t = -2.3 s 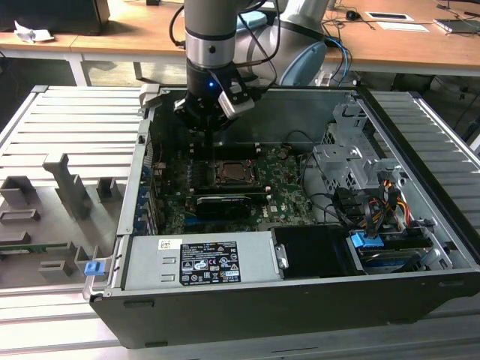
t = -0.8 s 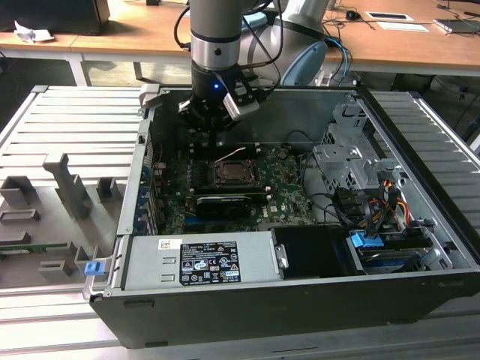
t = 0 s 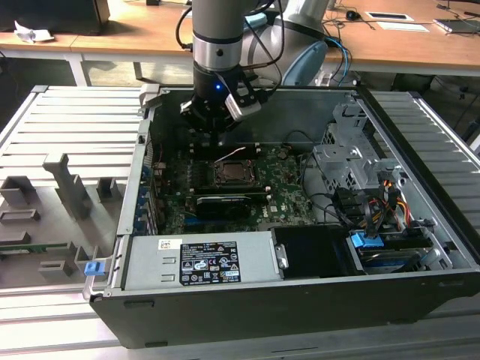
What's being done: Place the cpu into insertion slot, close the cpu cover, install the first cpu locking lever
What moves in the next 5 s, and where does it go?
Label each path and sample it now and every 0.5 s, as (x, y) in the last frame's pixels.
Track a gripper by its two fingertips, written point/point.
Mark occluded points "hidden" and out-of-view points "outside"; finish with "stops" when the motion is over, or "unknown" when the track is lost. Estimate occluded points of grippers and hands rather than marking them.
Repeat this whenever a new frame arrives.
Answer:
gripper: (213, 148)/(213, 148) (214, 149)/(214, 149) (214, 149)/(214, 149) (216, 147)/(216, 147) (216, 150)/(216, 150) (217, 152)/(216, 152) (217, 152)/(217, 152) (218, 153)/(218, 153) (220, 153)/(220, 153) (222, 153)/(222, 153) (225, 152)/(225, 152)

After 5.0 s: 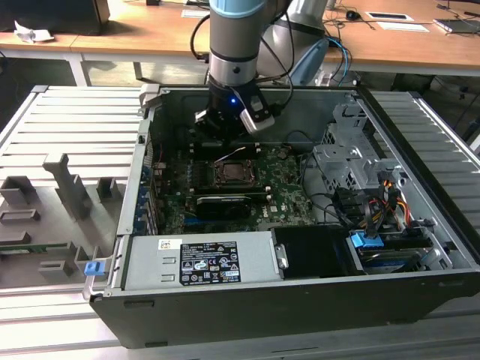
gripper: (225, 152)/(225, 152) (227, 153)/(227, 153) (229, 153)/(229, 153) (231, 154)/(230, 154) (231, 154)/(231, 154) (231, 154)/(231, 154) (232, 153)/(232, 153) (235, 153)/(234, 153) (237, 155)/(237, 155) stops

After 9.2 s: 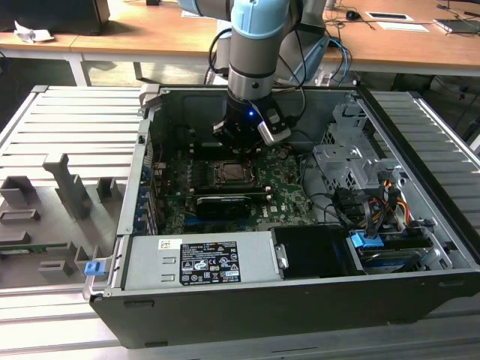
gripper: (240, 162)/(240, 162) (240, 159)/(240, 159) (240, 155)/(240, 155) (235, 152)/(235, 152) stops

